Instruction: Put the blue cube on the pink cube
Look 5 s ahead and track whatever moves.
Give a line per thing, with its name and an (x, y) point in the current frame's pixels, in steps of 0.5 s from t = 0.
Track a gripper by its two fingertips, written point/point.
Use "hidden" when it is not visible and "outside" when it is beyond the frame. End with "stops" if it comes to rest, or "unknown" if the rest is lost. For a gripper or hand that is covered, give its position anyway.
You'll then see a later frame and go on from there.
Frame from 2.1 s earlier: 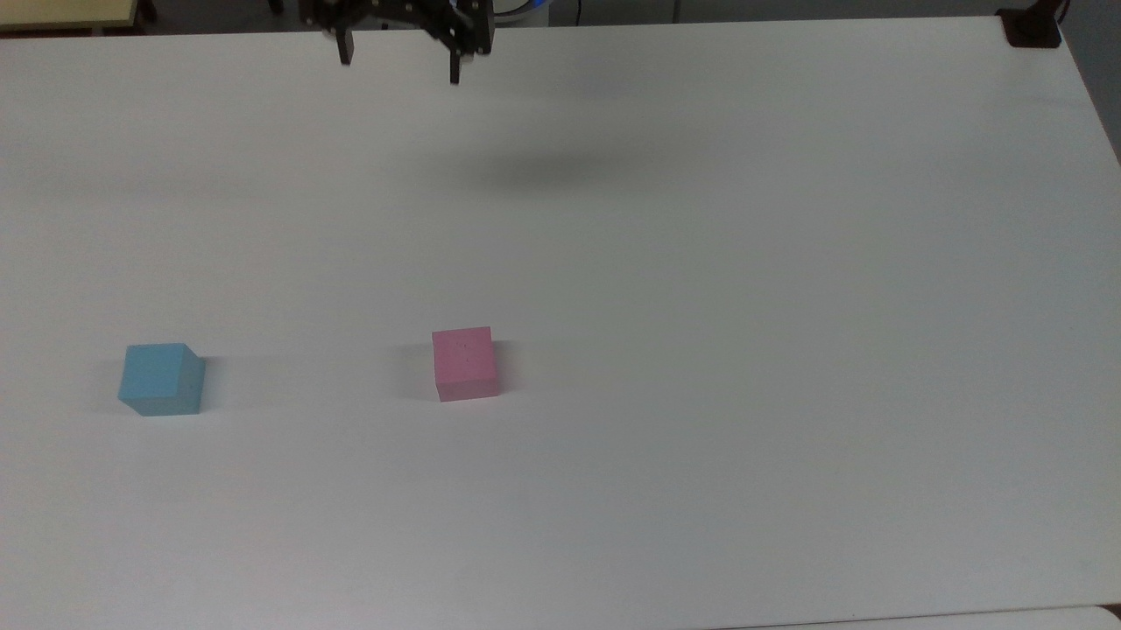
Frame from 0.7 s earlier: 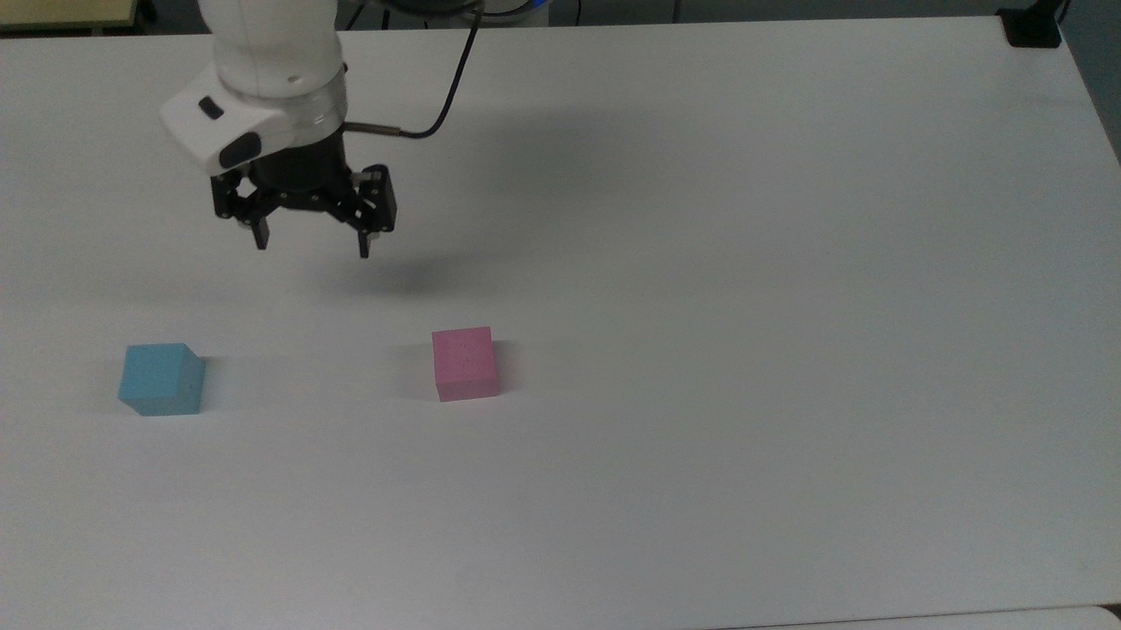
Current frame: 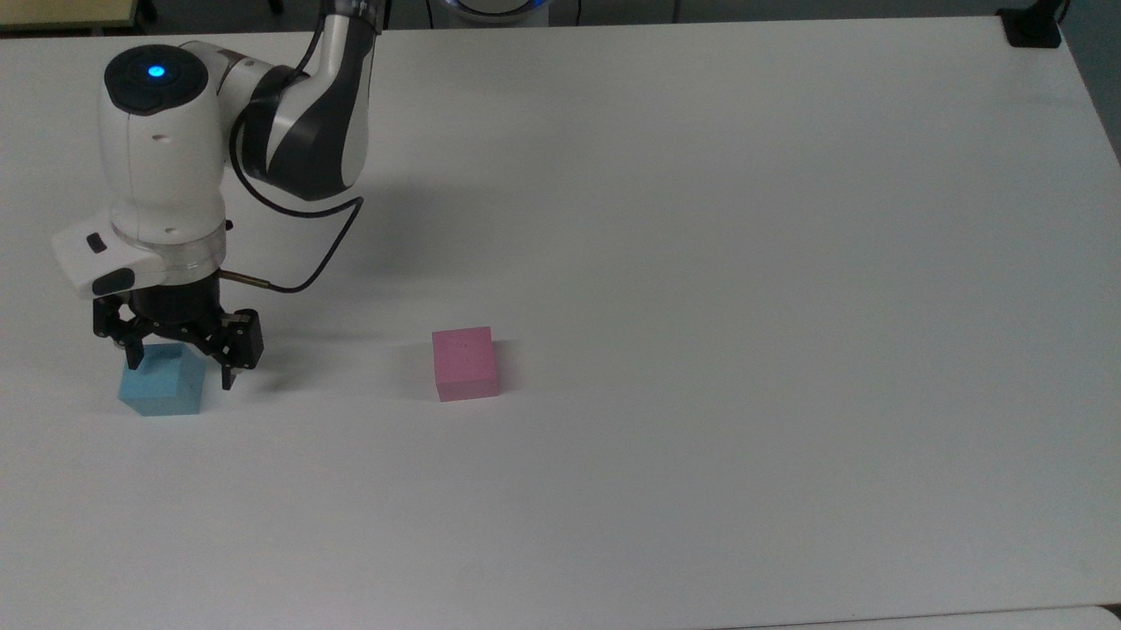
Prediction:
gripper: (140, 364)/(225, 383) (124, 376)/(209, 396) (119, 379)/(204, 399) (118, 380)/(203, 400) (115, 380)/(201, 401) (116, 383)/(205, 392) (117, 384)/(200, 392) (115, 382)/(205, 390) (117, 382)/(207, 390) (115, 372)/(204, 381) (122, 376)/(196, 383)

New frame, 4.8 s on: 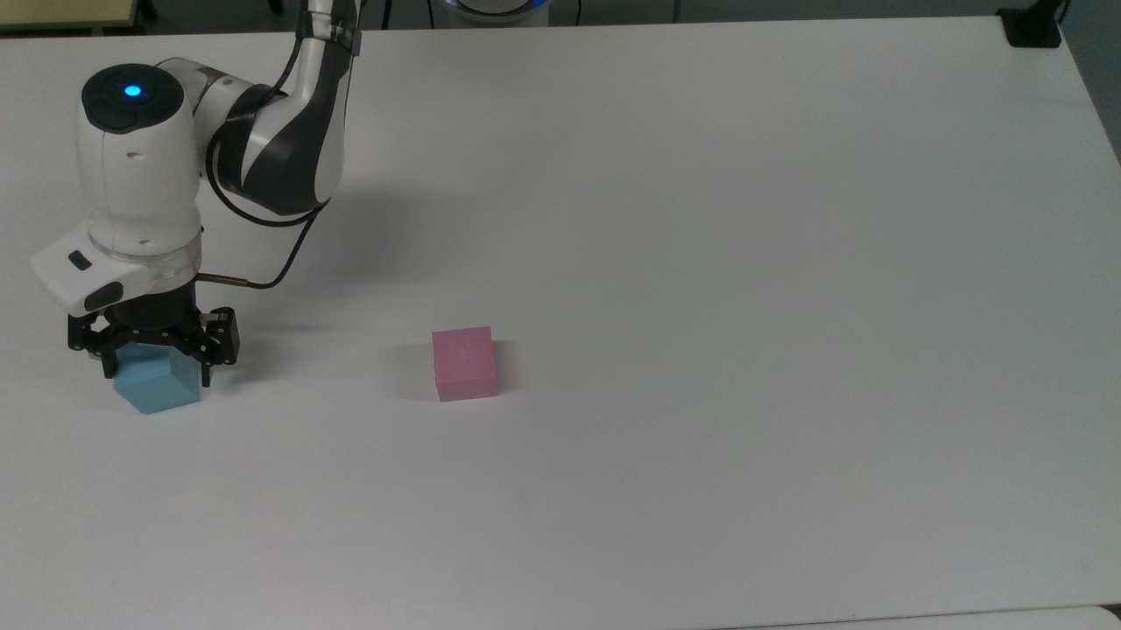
blue cube: (158, 376) (164, 375) (169, 369) (187, 365) (225, 387) (236, 394) (236, 394) (241, 393) (230, 387) (347, 353) (470, 339)
gripper: (115, 372)/(203, 380) (131, 380)/(186, 385) (133, 380)/(184, 384) (163, 363)/(199, 366) (186, 358)/(233, 359) (156, 346)/(250, 349) (192, 353)/(276, 362) (198, 375)/(281, 386) (214, 387)/(267, 395) (290, 331)/(350, 334) (463, 331)/(517, 327)

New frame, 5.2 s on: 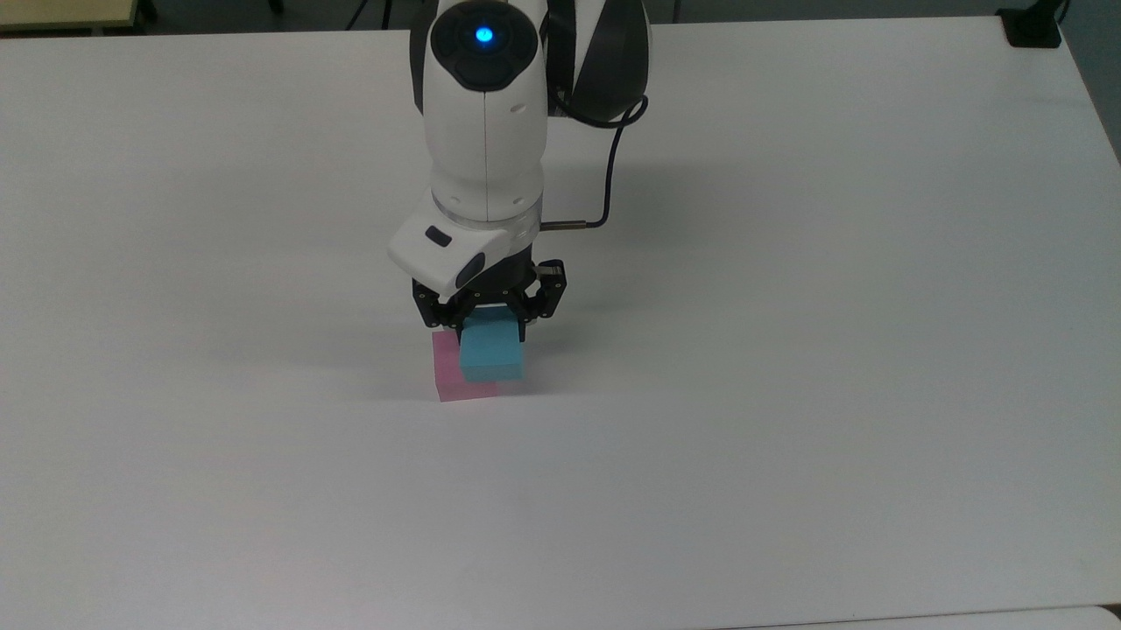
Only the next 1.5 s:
blue cube: (492, 345) (475, 344) (463, 342) (462, 340)
gripper: (462, 338)/(515, 334) (447, 339)/(500, 335) (425, 336)/(490, 330) (402, 307)/(488, 300)

